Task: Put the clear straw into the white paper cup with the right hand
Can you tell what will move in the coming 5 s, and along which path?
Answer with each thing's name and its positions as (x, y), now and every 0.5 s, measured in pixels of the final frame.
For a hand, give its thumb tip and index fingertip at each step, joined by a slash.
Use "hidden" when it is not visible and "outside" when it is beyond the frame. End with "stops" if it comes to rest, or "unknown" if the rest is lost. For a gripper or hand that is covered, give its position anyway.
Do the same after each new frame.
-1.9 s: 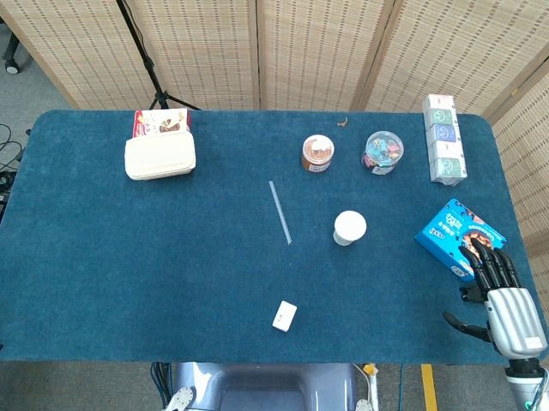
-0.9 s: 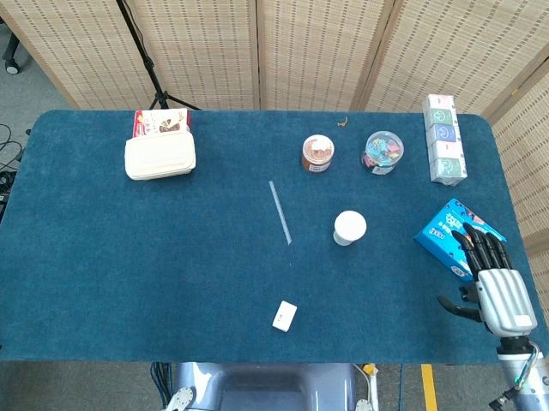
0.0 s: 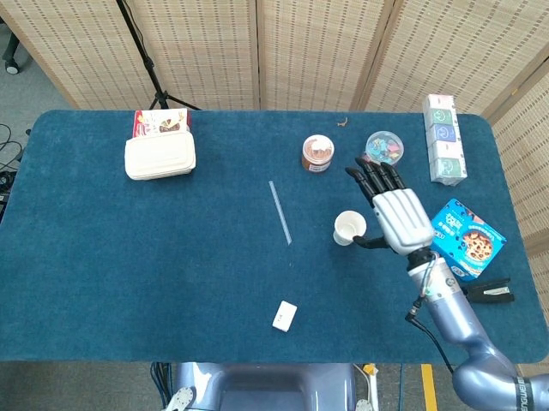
right robot hand: (354, 238)/(347, 170) (316, 216)/(308, 152) (290, 219)/(285, 167) (282, 223)/(276, 178) (283, 226)/(273, 183) (286, 225)/(273, 185) (287, 227)/(270, 189) (284, 227)/(261, 191) (284, 228)/(257, 196) (290, 230)/(265, 199) (300, 225)/(277, 189)

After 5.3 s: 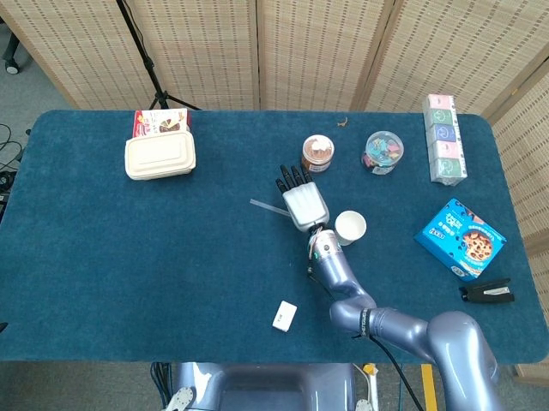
clear straw: (283, 212) (283, 212) (283, 212) (283, 212) (283, 212) (283, 212) (285, 210) (284, 206) (275, 199) (261, 192) (300, 189)
right robot hand: (300, 222)/(278, 182) (290, 221)/(283, 187) (276, 220)/(273, 191) (270, 220)/(268, 193) (269, 219)/(268, 196) (272, 216)/(271, 199) (275, 214)/(274, 201) (274, 210)/(272, 201) (266, 204)/(264, 196) (256, 197)/(255, 187) (294, 193)/(294, 184)

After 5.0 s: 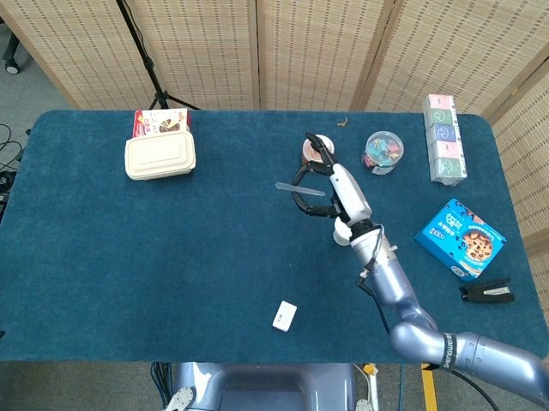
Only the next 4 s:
clear straw: (300, 189) (324, 201) (329, 207) (334, 205) (337, 209) (338, 212) (340, 219) (335, 224) (335, 224)
right robot hand: (294, 193)/(294, 184) (321, 203)/(323, 193) (326, 207)/(327, 197) (331, 206)/(333, 197) (334, 208)/(336, 198) (336, 212)/(337, 202) (337, 219)/(338, 204) (334, 232)/(339, 188) (354, 246)/(363, 184)

